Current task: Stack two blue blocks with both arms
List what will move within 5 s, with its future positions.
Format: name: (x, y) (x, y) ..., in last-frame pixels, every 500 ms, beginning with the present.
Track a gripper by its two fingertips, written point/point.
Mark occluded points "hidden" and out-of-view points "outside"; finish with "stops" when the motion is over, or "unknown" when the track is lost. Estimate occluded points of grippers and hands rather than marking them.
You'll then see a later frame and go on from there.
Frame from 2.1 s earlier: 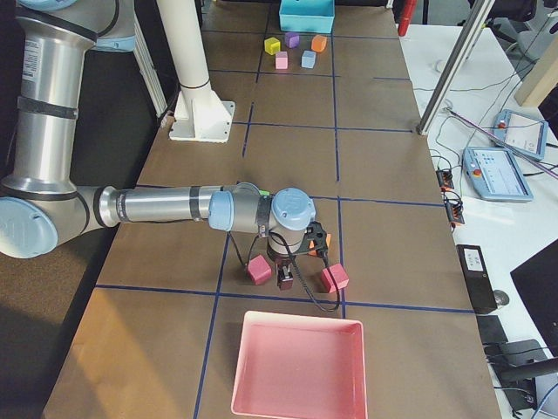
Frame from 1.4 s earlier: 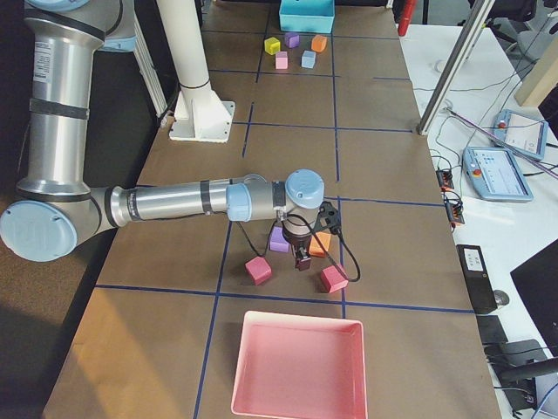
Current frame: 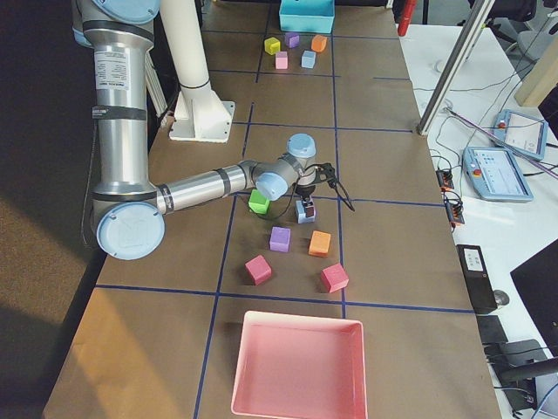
light blue block: (305, 211) (306, 209) (308, 203) (320, 141) (318, 131) (314, 124) (312, 120) hidden hidden (312, 120) (312, 120)
left gripper: (310, 216)/(306, 206) (311, 213)/(307, 204) (313, 208)/(309, 198) (323, 145)/(322, 137) (320, 135)/(319, 127) (316, 127)/(316, 119) (323, 136)/(325, 130) (344, 167)/(350, 162) (333, 225)/(340, 219) (303, 277)/(310, 271) (293, 288)/(297, 281)

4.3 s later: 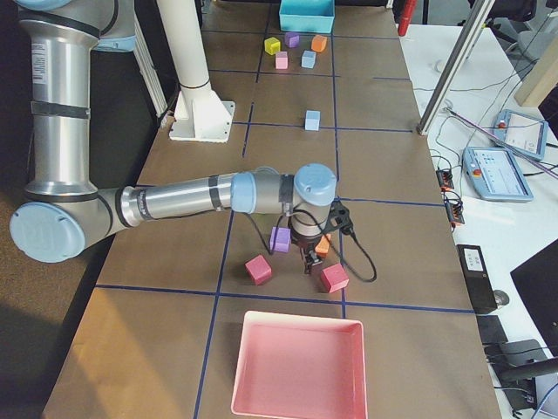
light blue block: (308, 59) (308, 59) (308, 59) (308, 59) (308, 59) (309, 60) (314, 65) (316, 88) (314, 101) (313, 104) (312, 107)
left gripper: (308, 273)/(316, 266) (297, 284)/(302, 277) (286, 294)/(289, 288) (280, 300)/(282, 294) (280, 300)/(282, 294) (280, 301)/(282, 295) (279, 302)/(282, 296) (278, 303)/(281, 296) (278, 305)/(280, 298) stops
right gripper: outside outside (310, 51)/(312, 45) (310, 54)/(311, 49) (308, 61)/(310, 55) (309, 63)/(310, 57) (315, 68)/(315, 62) (319, 91)/(319, 85) (317, 105)/(317, 98) (316, 108)/(316, 101) (315, 112)/(315, 105)

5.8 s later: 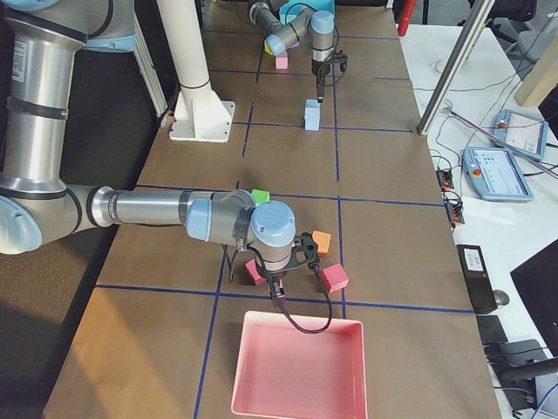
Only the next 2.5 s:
right gripper: (320, 103)/(321, 95) (323, 51)/(323, 45) (324, 16)/(325, 11) outside outside outside

